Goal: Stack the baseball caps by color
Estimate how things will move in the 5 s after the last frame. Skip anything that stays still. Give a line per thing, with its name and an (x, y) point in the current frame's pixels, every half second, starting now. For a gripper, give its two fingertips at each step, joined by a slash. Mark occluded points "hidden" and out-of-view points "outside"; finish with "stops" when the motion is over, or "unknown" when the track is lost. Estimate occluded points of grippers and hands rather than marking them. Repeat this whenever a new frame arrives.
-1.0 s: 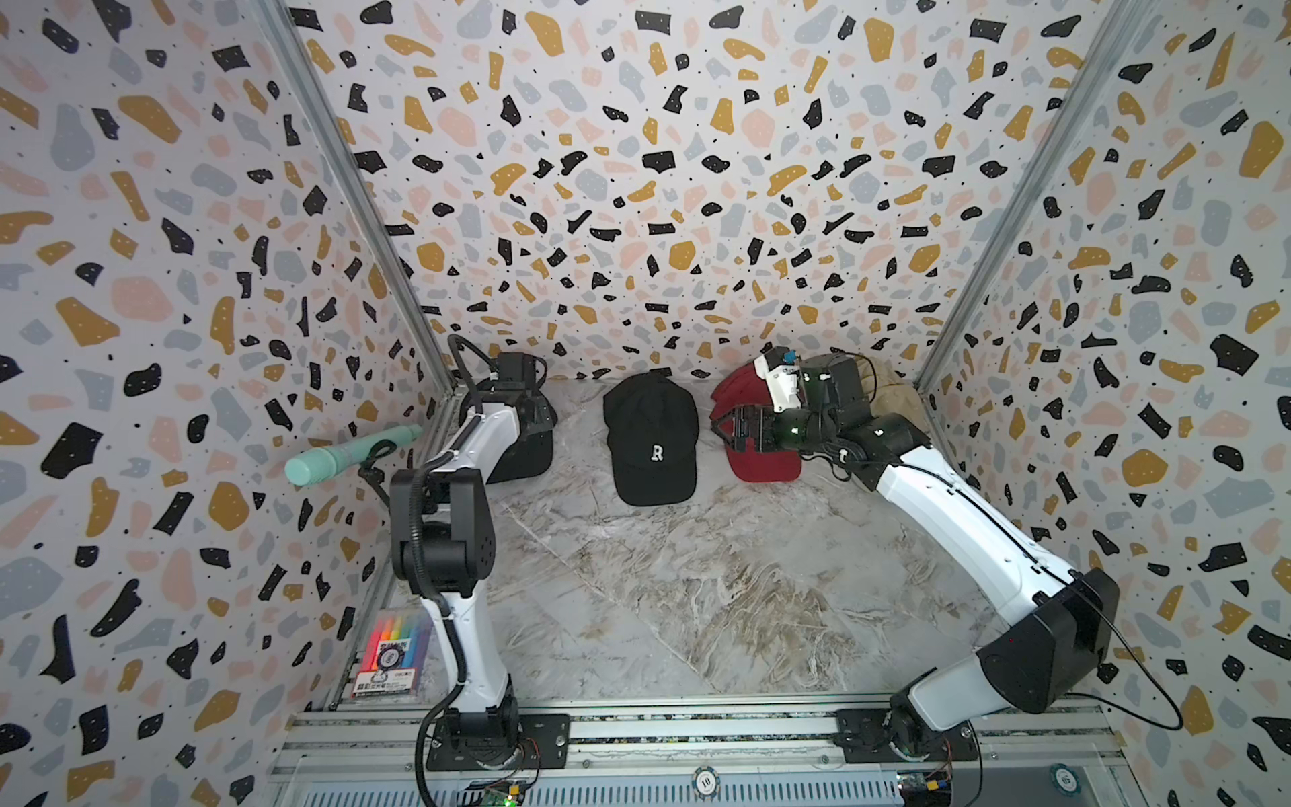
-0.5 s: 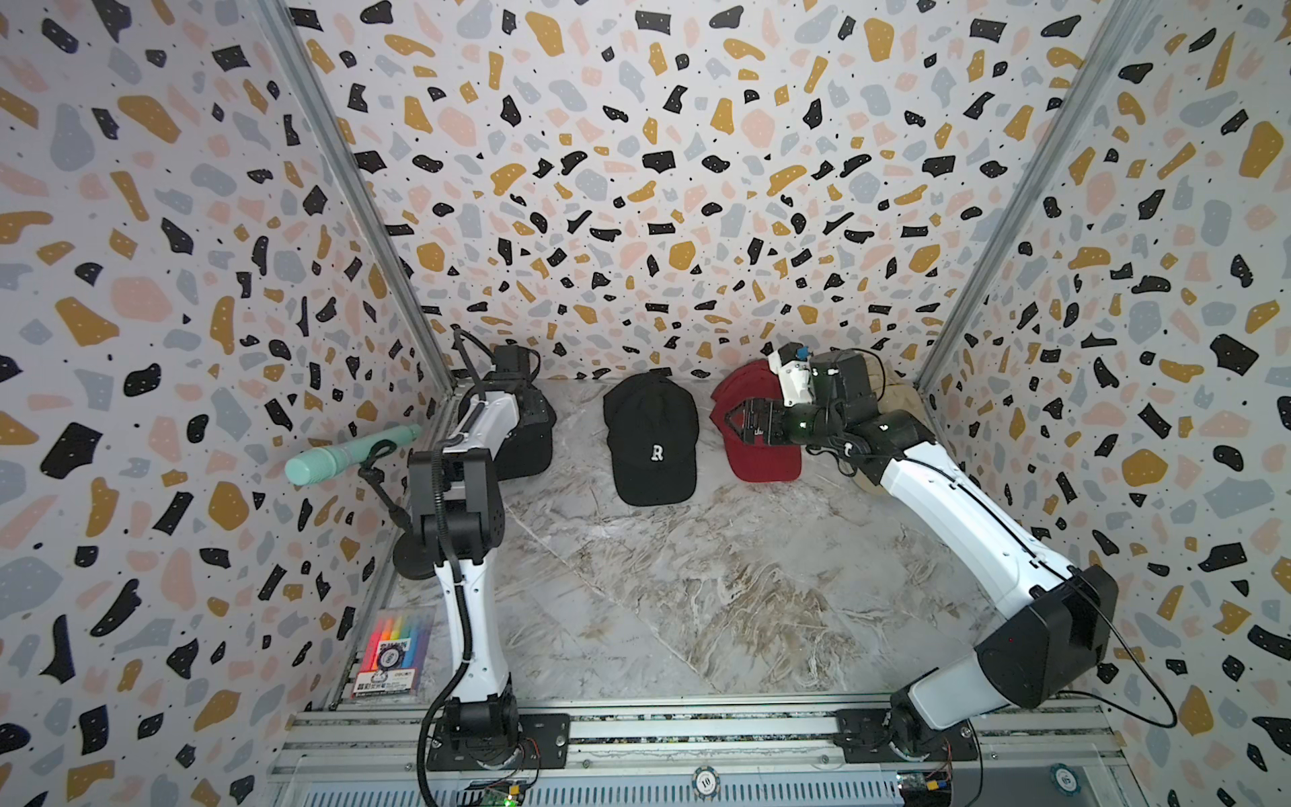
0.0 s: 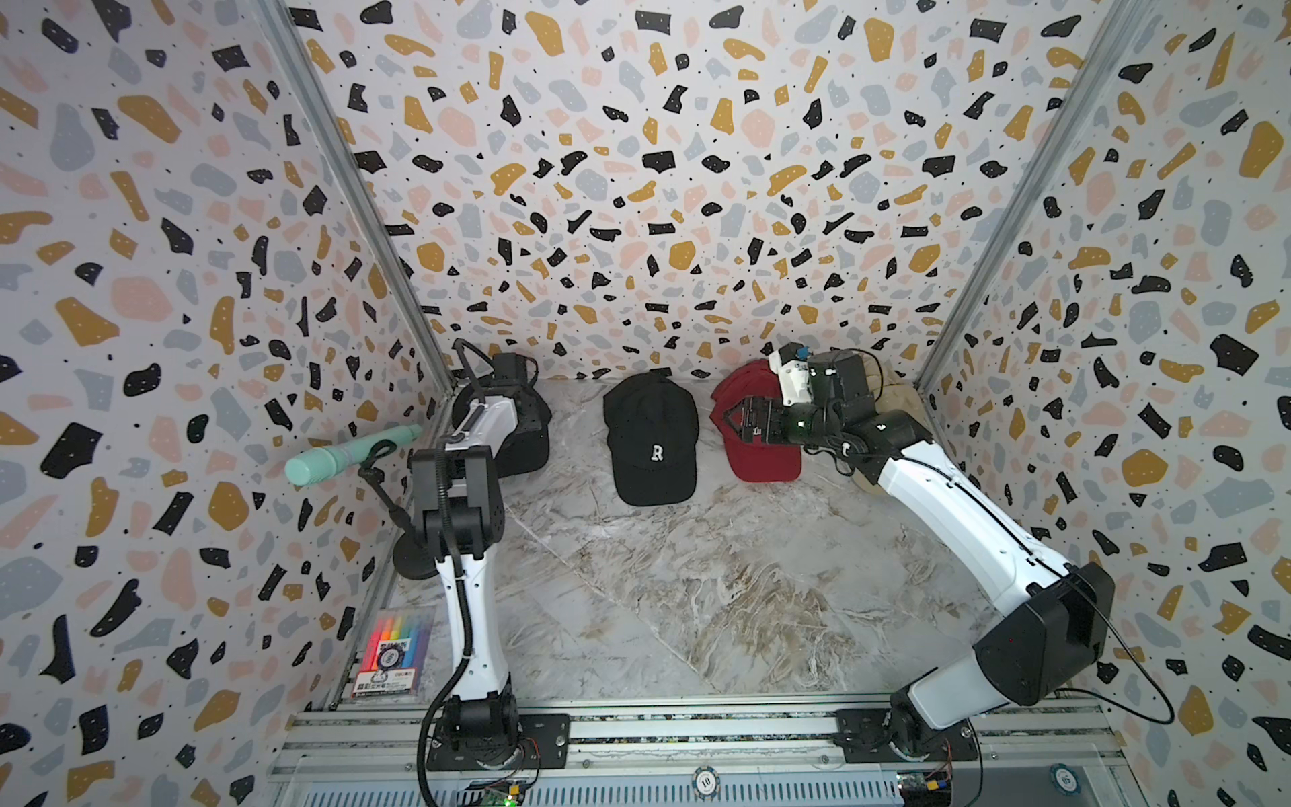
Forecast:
black baseball cap: (512, 422) (516, 428) (530, 430) (568, 436) (621, 452) (647, 460) (653, 459) (654, 462) (652, 460) (650, 456) (645, 446)
robot's left gripper: (501, 426)/(528, 421) (517, 425)/(519, 425) (532, 428)/(534, 427) (572, 426)/(574, 425) (627, 455)/(629, 455) (653, 468)/(655, 468) (662, 465)/(664, 465) (662, 472)/(664, 472) (652, 472)/(665, 474) (655, 466)/(657, 466) (651, 455)/(652, 455)
robot's right gripper: (724, 416)/(766, 418) (725, 417)/(768, 421) (736, 429)/(778, 433) (752, 445)/(794, 447) (760, 458)/(802, 458) (779, 462)/(822, 463) (792, 463)/(837, 465) (794, 455)/(839, 458) stops

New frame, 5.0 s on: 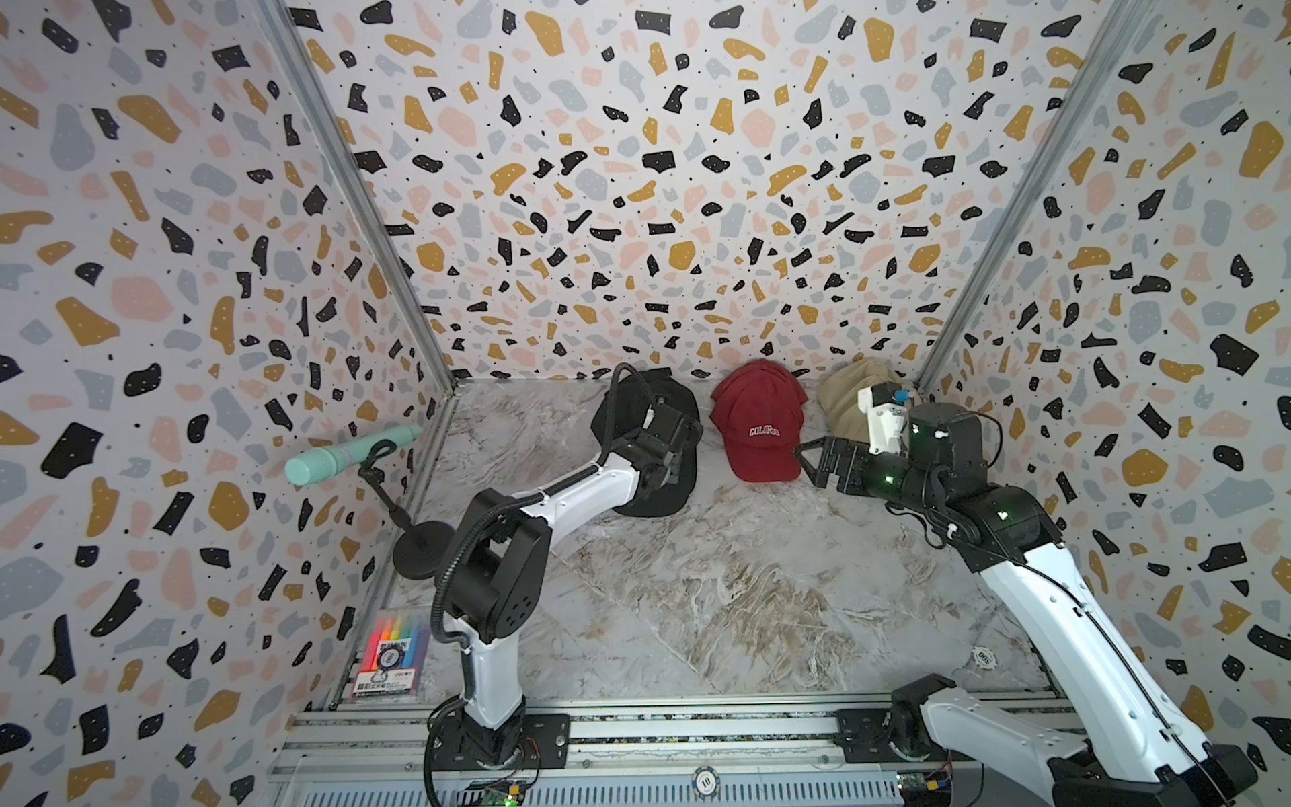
robot's left gripper: (651, 455)/(652, 455) (660, 453)/(662, 454) (660, 461)/(663, 461) (645, 457)/(670, 462) (628, 449)/(675, 456) (584, 439)/(638, 442) (510, 486)/(569, 481) (496, 514)/(554, 504) (493, 517)/(549, 506) (496, 511)/(552, 500) (478, 512)/(534, 499)
robot's right gripper: (796, 449)/(840, 457) (796, 448)/(841, 457) (795, 447)/(839, 458) (795, 446)/(839, 458) (792, 446)/(836, 457) (795, 457)/(843, 460) (809, 477)/(861, 469) (836, 482)/(891, 477) (851, 502)/(905, 504) (859, 503)/(912, 507) (844, 501)/(894, 501)

